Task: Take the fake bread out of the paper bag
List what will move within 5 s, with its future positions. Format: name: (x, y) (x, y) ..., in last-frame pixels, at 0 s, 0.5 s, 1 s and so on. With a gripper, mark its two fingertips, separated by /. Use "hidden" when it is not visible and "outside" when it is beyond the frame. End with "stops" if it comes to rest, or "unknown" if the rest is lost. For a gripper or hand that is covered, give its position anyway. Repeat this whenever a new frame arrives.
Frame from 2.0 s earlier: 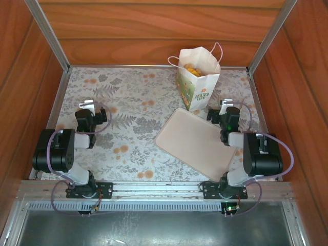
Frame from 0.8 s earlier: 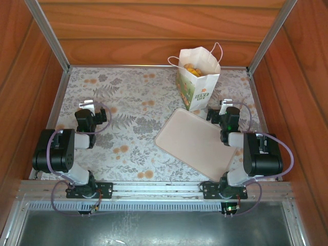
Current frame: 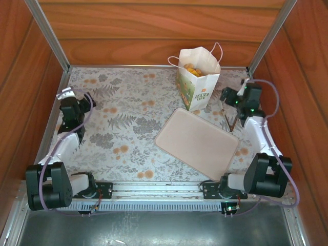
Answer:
printed paper bag: (198, 78) (198, 78) (197, 78) (196, 78) (191, 79) (179, 79) (166, 79) (151, 81) (131, 86) (109, 98) (109, 98)
long yellow fake bread: (193, 73) (193, 73) (193, 73) (192, 73) (187, 73) (174, 74) (161, 74) (145, 77) (124, 84) (104, 96) (104, 96)
golden fake bread roll: (198, 72) (198, 72) (198, 72) (198, 72) (192, 73) (180, 73) (168, 73) (152, 75) (132, 81) (109, 93) (109, 93)
robot's left gripper: (72, 101)/(89, 93) (99, 88)/(110, 82) (134, 77)/(143, 72) (153, 61)/(160, 53) (172, 63)/(176, 57) (174, 58)/(174, 58) (154, 50)/(154, 50) (132, 51)/(132, 51) (103, 70)/(103, 70) (84, 80)/(84, 80) (83, 80)/(83, 80)
robot's right gripper: (222, 91)/(238, 97) (223, 66)/(231, 72) (215, 66)/(219, 70) (208, 69)/(210, 70) (211, 70)/(213, 71) (212, 70)/(213, 71) (194, 65)/(195, 66) (174, 69)/(176, 71) (182, 78)/(188, 82) (186, 113)/(193, 118) (173, 110)/(179, 112)

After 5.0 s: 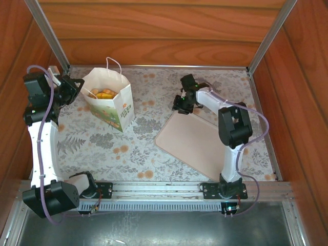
pink tray: (197, 144) (195, 143) (192, 142) (186, 135) (189, 127) (188, 123) stops
robot's right gripper: (173, 110)/(179, 112) (169, 111)/(175, 114) (165, 112)/(168, 113) (153, 113)/(155, 113) (153, 114)/(155, 113) (150, 109)/(152, 109) (150, 105)/(156, 107) (198, 113)/(204, 116) (207, 134)/(213, 137) (208, 139)/(214, 142) (192, 99)/(198, 102)

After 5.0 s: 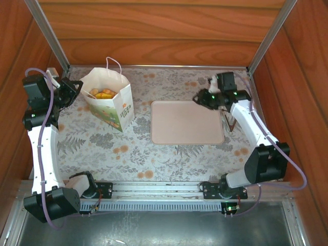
printed paper bag: (109, 98) (109, 98) (107, 98) (103, 99) (95, 103) (97, 106) (103, 110) (111, 114) (108, 115) (105, 116) (103, 118)
long yellow fake bread: (104, 96) (104, 96) (102, 95) (98, 93) hidden hidden hidden (118, 107) hidden hidden hidden
robot's left gripper: (81, 82)/(81, 82) (82, 83)/(82, 83) (83, 83)/(83, 83) (82, 71)/(82, 71) (87, 64)/(87, 64) (95, 68)/(95, 68) (102, 71)/(102, 71) (113, 76)/(113, 76) (117, 81)/(117, 81) (113, 85)/(113, 85) (114, 89)/(114, 89)
robot's right gripper: (193, 100)/(199, 103) (135, 77)/(143, 77) (123, 79)/(130, 78) (126, 81)/(129, 81) (123, 96)/(128, 97) (123, 100)/(130, 101) (143, 106)/(150, 108) (154, 104)/(162, 107) (156, 114)/(159, 115) (148, 125)/(148, 125) (138, 125)/(138, 125)

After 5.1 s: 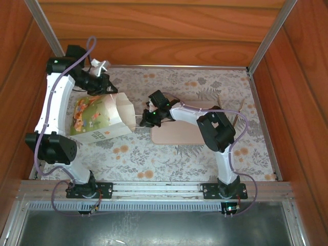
printed paper bag: (103, 118) (112, 120) (114, 121) (111, 119) (107, 117) (105, 115) (113, 113) (112, 116) (110, 118) stops
robot's left gripper: (118, 91)/(118, 91) (133, 96)/(133, 96) (135, 102)/(135, 102) (124, 106)/(124, 106) (120, 90)/(120, 90) (129, 80)/(129, 80) (142, 82)/(142, 82) (132, 100)/(132, 100) (124, 108)/(124, 108) (118, 105)/(118, 105) (130, 99)/(130, 99)
robot's right gripper: (140, 125)/(140, 125) (150, 129)/(150, 129) (150, 135)/(150, 135) (142, 144)/(142, 144) (133, 137)/(133, 137) (135, 132)/(135, 132) (142, 134)/(142, 134) (148, 131)/(156, 132) (178, 120)/(188, 123) (220, 120)/(231, 128) (230, 118)/(241, 125)

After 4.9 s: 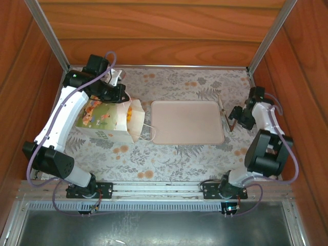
kitchen tongs: (231, 113) (231, 113) (231, 113) (231, 113) (231, 113) (231, 113) (232, 111) (233, 107) (232, 111) (230, 122) (230, 122)
robot's right gripper: (230, 119)/(242, 126) (227, 122)/(239, 126) (225, 122)/(237, 124) (224, 121)/(237, 123) (224, 121)/(236, 123) (224, 121)/(236, 123) (225, 119)/(235, 121) (227, 113)/(235, 115) (228, 117)/(236, 119) (225, 132)/(234, 134) (224, 132)/(236, 134)

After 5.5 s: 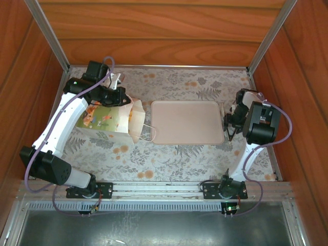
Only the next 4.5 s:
kitchen tongs: (230, 122) (233, 112) (236, 103) (193, 106) (150, 138) (139, 132) (134, 127) (135, 127) (141, 126) (146, 126)
robot's left gripper: (130, 101)/(130, 101) (130, 101)/(130, 101) (129, 101)/(130, 101) (123, 101)/(123, 101) (118, 104)/(118, 104) (117, 102)/(117, 102) (118, 102)/(118, 102) (117, 101)/(117, 101) (118, 101)/(118, 101) (119, 97)/(119, 97)
robot's right gripper: (224, 131)/(236, 133) (228, 118)/(235, 120) (229, 109)/(236, 111) (194, 113)/(200, 114) (156, 143)/(160, 142) (144, 137)/(150, 137) (135, 131)/(141, 132) (136, 132)/(141, 132) (141, 133)/(146, 132) (156, 132)/(161, 130)

